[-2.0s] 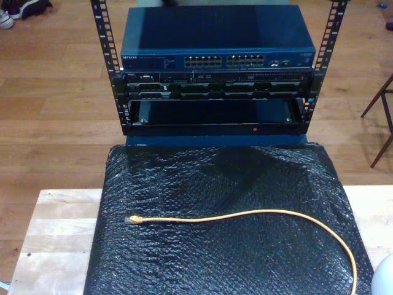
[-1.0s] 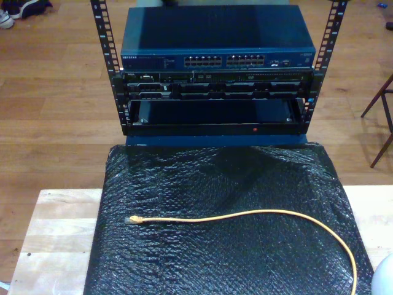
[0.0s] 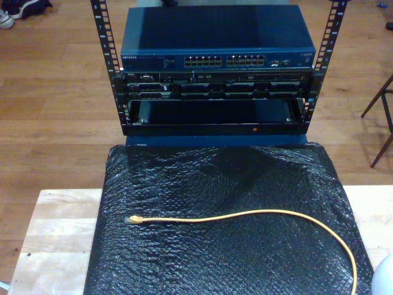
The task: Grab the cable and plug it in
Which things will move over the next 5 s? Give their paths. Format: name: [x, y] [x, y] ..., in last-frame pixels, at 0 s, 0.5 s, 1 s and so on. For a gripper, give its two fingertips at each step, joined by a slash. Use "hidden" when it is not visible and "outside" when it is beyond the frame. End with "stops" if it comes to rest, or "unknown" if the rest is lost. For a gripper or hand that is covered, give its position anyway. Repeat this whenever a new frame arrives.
robot's left gripper: outside outside outside outside outside outside outside outside [30, 289]/outside [35, 285]/outside [40, 279]/outside
robot's right gripper: outside outside outside outside outside outside outside outside outside [364, 184]/[360, 148] [285, 190]/[283, 155]

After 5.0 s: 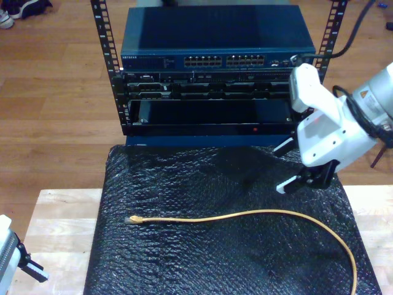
robot's right gripper: [285, 190]/[283, 155] [248, 197]/[244, 162] [204, 207]/[199, 174] [172, 217]/[173, 183] [162, 220]/[162, 187] [154, 222]/[155, 189] [146, 226]/[147, 193] [148, 223]/[148, 199] [147, 222]/[147, 205] [147, 221]/[147, 208] [142, 221]/[142, 215]

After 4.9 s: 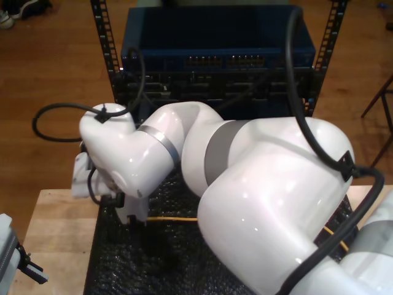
yellow ethernet cable: [263, 211] [266, 209] [270, 206] [289, 204] [301, 207] [310, 210] [314, 212] [313, 213] [311, 216] stops
robot's left gripper: [40, 281]/outside [40, 281]/outside [40, 279]/outside [64, 260]/outside [135, 231]/[120, 270] [158, 188]/[147, 221] [200, 165]/[189, 200] [213, 158]/[203, 194] [218, 145]/[209, 182] [219, 149]/[212, 178] [221, 152]/[216, 173]
robot's right gripper: [146, 219]/[146, 211] [143, 221]/[143, 216] [152, 204]/[151, 199] [178, 197]/[178, 192] [213, 190]/[213, 185] [235, 174]/[235, 170] [247, 167]/[247, 162] [245, 165]/[245, 160] [242, 169]/[243, 164] stops

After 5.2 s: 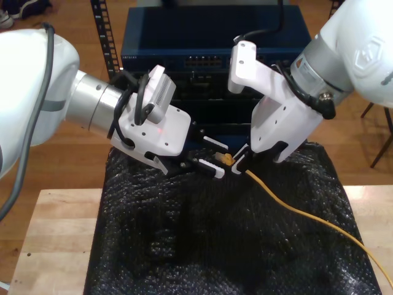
yellow ethernet cable: [310, 216] [310, 216] [310, 216] [310, 216] [308, 217] [306, 218] [302, 215] [299, 210] [297, 207] [293, 203] [290, 200]
robot's left gripper: [221, 153]/[217, 173] [218, 153]/[216, 167] [219, 152]/[217, 164] [219, 154]/[217, 165] [218, 158]/[218, 162] [217, 161]/[216, 164] [204, 156]/[203, 159] [196, 149]/[195, 152] [199, 142]/[197, 144] [186, 142]/[183, 143] [180, 141]/[177, 142]
robot's right gripper: [241, 168]/[241, 163] [241, 169]/[241, 164] [241, 169]/[241, 164] [241, 169]/[241, 164] [241, 169]/[241, 164] [248, 175]/[248, 135] [257, 173]/[246, 125] [267, 182]/[252, 129] [235, 173]/[221, 116] [224, 173]/[208, 115] [218, 156]/[204, 97]

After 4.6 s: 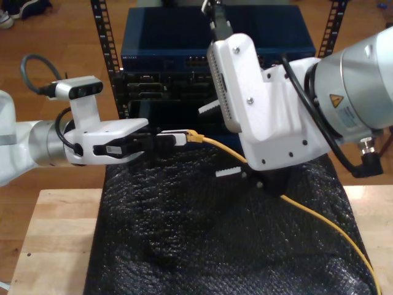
yellow ethernet cable: [292, 202] [290, 199] [288, 198] [286, 199] [284, 200] [283, 199] [283, 196] [283, 192] [283, 186] stops
robot's left gripper: [183, 142]/[180, 143] [179, 140]/[176, 142] [176, 137]/[172, 139] [174, 140]/[170, 141] [171, 141]/[167, 142] [169, 137]/[164, 138] [168, 137]/[163, 137] [167, 137]/[162, 137] [166, 136]/[161, 137] [165, 131]/[160, 131] [165, 131]/[160, 131]
robot's right gripper: [223, 169]/[208, 112] [215, 151]/[202, 93] [207, 153]/[194, 101] [203, 153]/[192, 110] [199, 151]/[188, 108] [194, 147]/[183, 104] [190, 140]/[182, 107] [188, 131]/[182, 104] [185, 132]/[180, 109] [184, 132]/[179, 110] [183, 131]/[179, 112]

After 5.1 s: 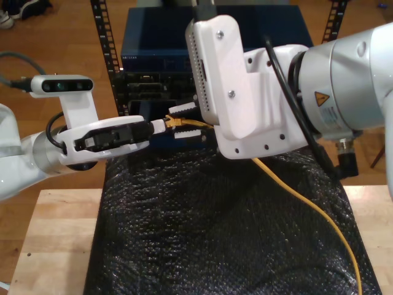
yellow ethernet cable: [283, 185] [286, 177] [286, 175] [283, 175] [310, 163] [337, 152] [354, 158] [364, 167] stops
robot's left gripper: [165, 131]/[160, 132] [165, 131]/[160, 132] [171, 129]/[147, 133] [176, 126]/[136, 133] [172, 118]/[142, 124] [159, 94]/[141, 109] [148, 127]/[138, 149] [103, 158]/[90, 188] [19, 177]/outside outside outside
robot's right gripper: [183, 131]/[179, 112] [181, 125]/[179, 117] [179, 125]/[177, 117] [174, 121]/[173, 113] [207, 97]/[206, 89] [266, 104]/[266, 98] [311, 136]/[311, 130] [310, 146]/[311, 141] [313, 147]/[314, 142] stops

